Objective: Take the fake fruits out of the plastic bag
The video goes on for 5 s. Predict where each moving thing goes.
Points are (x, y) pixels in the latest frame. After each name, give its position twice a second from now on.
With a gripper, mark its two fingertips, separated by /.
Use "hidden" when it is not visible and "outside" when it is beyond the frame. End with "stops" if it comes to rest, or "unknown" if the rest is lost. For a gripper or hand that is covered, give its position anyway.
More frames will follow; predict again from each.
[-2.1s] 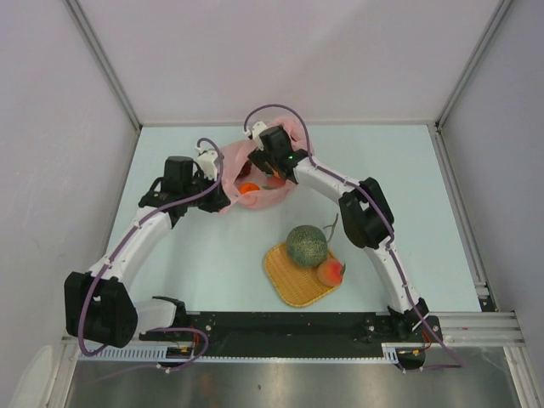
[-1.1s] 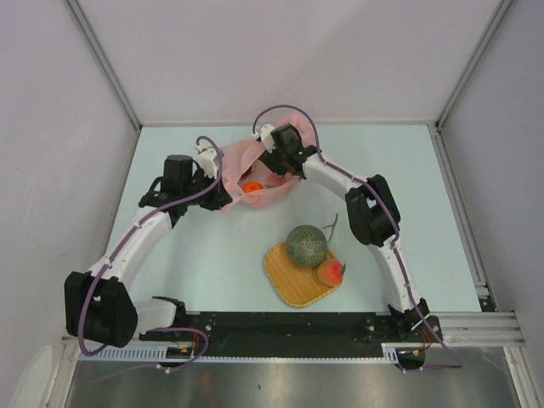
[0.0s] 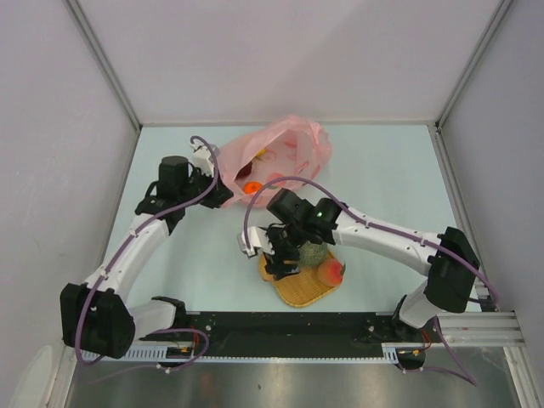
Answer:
pink plastic bag: (274, 161) (274, 165) (276, 166) (276, 166) (276, 166) (275, 166) (267, 169) (263, 167) stops
dark red apple: (243, 168) (242, 170) (242, 172) (242, 172) (242, 172) hidden (241, 173) hidden hidden (234, 172) (232, 171)
robot's left gripper: (232, 193)/(232, 193) (229, 197)/(229, 197) (229, 195)/(229, 195) (230, 197)/(230, 197) (230, 197)/(230, 197) (230, 199)/(230, 199) (227, 193)/(227, 193) (219, 188)/(219, 188) stops
robot's right gripper: (275, 277)/(266, 254) (279, 282)/(265, 263) (286, 276)/(270, 260) (284, 277)/(264, 256) (282, 277)/(261, 255) (251, 252)/(238, 223) (241, 180)/(244, 172) (225, 170)/(237, 154) (238, 179)/(253, 161) (241, 174)/(246, 167) (243, 181)/(248, 172)

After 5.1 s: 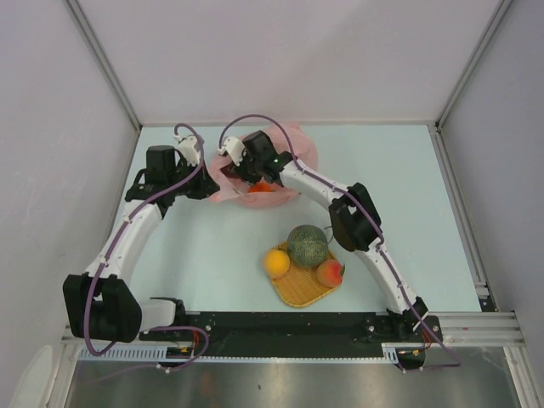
dark red apple: (231, 171) (232, 170) (244, 172) (243, 172) (241, 172) (243, 172) hidden (265, 260) hidden hidden hidden
robot's left gripper: (218, 187)/(218, 187) (219, 187)/(219, 187) (219, 187)/(219, 187) (218, 189)/(218, 189) (218, 192)/(218, 192) (218, 194)/(218, 194) (220, 178)/(220, 178) (220, 173)/(220, 173) (219, 175)/(219, 175) (219, 183)/(219, 183) (220, 184)/(220, 184)
robot's right gripper: (243, 180)/(248, 171) (260, 179)/(261, 179) (248, 170)/(258, 158) (240, 176)/(261, 166) (228, 171)/(250, 165) (233, 173)/(248, 165) (244, 187)/(259, 173) (272, 275)/(269, 249) (295, 292)/(280, 270) (302, 300)/(285, 282) (300, 296)/(280, 273)

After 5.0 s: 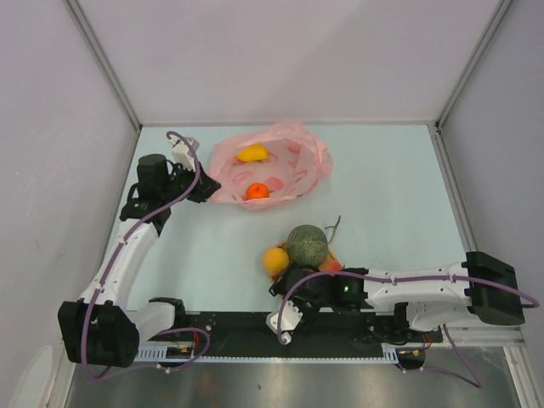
pink plastic bag: (270, 165) (270, 165) (272, 165) (269, 172) (260, 169) (253, 179) (247, 181) (247, 186) (248, 188) (254, 190) (255, 191)
yellow mango: (252, 153) (252, 153) (252, 155) hidden (246, 162) (244, 172) (244, 192) (238, 196) (237, 197) (244, 187) (259, 197)
bright orange tangerine: (258, 193) (258, 193) (258, 193) (253, 198) (251, 199) (236, 213) (229, 202) hidden hidden hidden hidden
robot's left gripper: (220, 184)/(220, 184) (220, 185)/(220, 185) (220, 189)/(220, 189) (221, 199)/(221, 199) (220, 179)/(220, 179) (212, 163)/(212, 163) (211, 171)/(211, 171) (213, 175)/(213, 175) (213, 180)/(213, 180) (210, 193)/(210, 193) (212, 189)/(212, 189)
robot's right gripper: (300, 297)/(280, 274) (301, 296)/(282, 273) (263, 247)/(266, 211) (253, 194)/(268, 172) (252, 170)/(270, 151) (216, 225)/(225, 204) (219, 189)/(231, 167) (228, 205)/(237, 183) (230, 205)/(234, 192) (235, 191)/(239, 175) (261, 214)/(260, 195)

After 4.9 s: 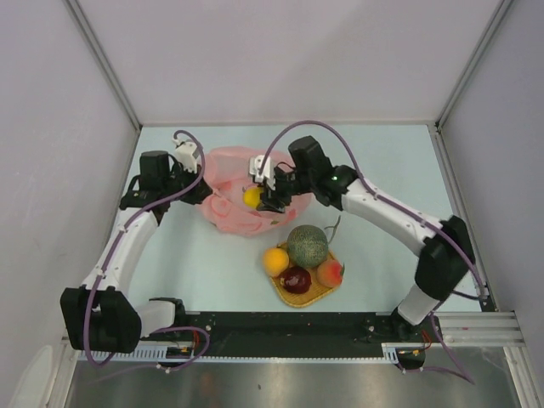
yellow mango: (259, 197) hidden hidden hidden (313, 299) (311, 294) (309, 294) (307, 302) (304, 297) stops
robot's left gripper: (211, 190)/(211, 190) (211, 188)/(211, 188) (211, 194)/(211, 194) (210, 197)/(210, 197) (211, 202)/(211, 202) (211, 203)/(211, 203) (211, 204)/(211, 204) (212, 204)/(212, 204) (212, 206)/(212, 206) stops
robot's right gripper: (256, 207)/(257, 189) (304, 293)/(296, 273) (321, 310)/(311, 293) (317, 309)/(305, 294) (318, 313)/(305, 301) (313, 307)/(301, 295) (314, 304)/(297, 288) (318, 303)/(301, 281) (315, 300)/(300, 275) (323, 294)/(310, 267) (272, 236)/(279, 201)

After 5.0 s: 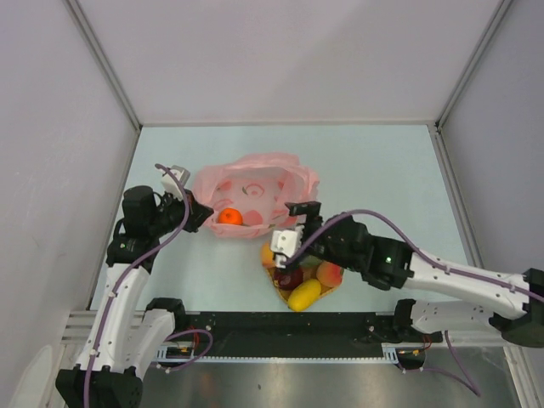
pink plastic bag: (257, 195) (257, 190) (259, 179) (268, 164) (274, 164) (275, 164) (273, 163) (272, 163) (274, 162) (275, 162) (273, 168)
bright orange tangerine: (230, 218) (230, 218) hidden (258, 168) (258, 175) (258, 174) (257, 172) (259, 169) (263, 166) (266, 182) (280, 229)
robot's left gripper: (212, 209)/(212, 209) (211, 190)/(211, 190) (212, 184)/(212, 184) (231, 151)/(231, 151) (230, 187)/(230, 187) (229, 187)/(229, 187) (233, 190)/(233, 190) (236, 191)/(236, 191) (234, 190)/(234, 190) (234, 183)/(234, 183) (229, 187)/(229, 187)
robot's right gripper: (278, 240)/(284, 205) (265, 185)/(274, 174) (289, 151)/(304, 141) (304, 143)/(321, 133) (260, 184)/(273, 171) (257, 178)/(278, 167) (249, 174)/(270, 165) (251, 169)/(266, 163) (257, 170)/(271, 164) (255, 190)/(268, 177) (279, 233)/(284, 210)

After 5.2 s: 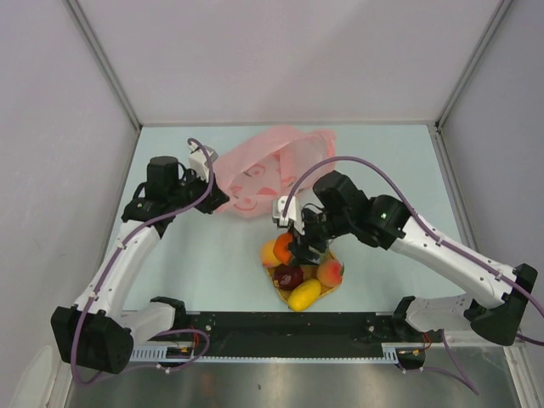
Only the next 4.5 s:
bright orange tangerine: (286, 248) (307, 273) (313, 280) hidden hidden hidden (314, 273) stops
robot's left gripper: (228, 197)/(228, 197) (224, 196)/(224, 196) (223, 200)/(223, 200) (222, 200)/(222, 200) (222, 200)/(222, 200) (222, 200)/(222, 200) (223, 201)/(223, 201) (223, 201)/(223, 201) (213, 188)/(229, 196) (172, 165)/(204, 173)
robot's right gripper: (288, 260)/(288, 234) (311, 286)/(302, 261) (316, 290)/(304, 268) (314, 286)/(303, 264) (315, 286)/(304, 264) (317, 289)/(303, 261) (317, 289)/(302, 259) (317, 286)/(301, 256) (354, 197)/(378, 173) (399, 193)/(431, 196)

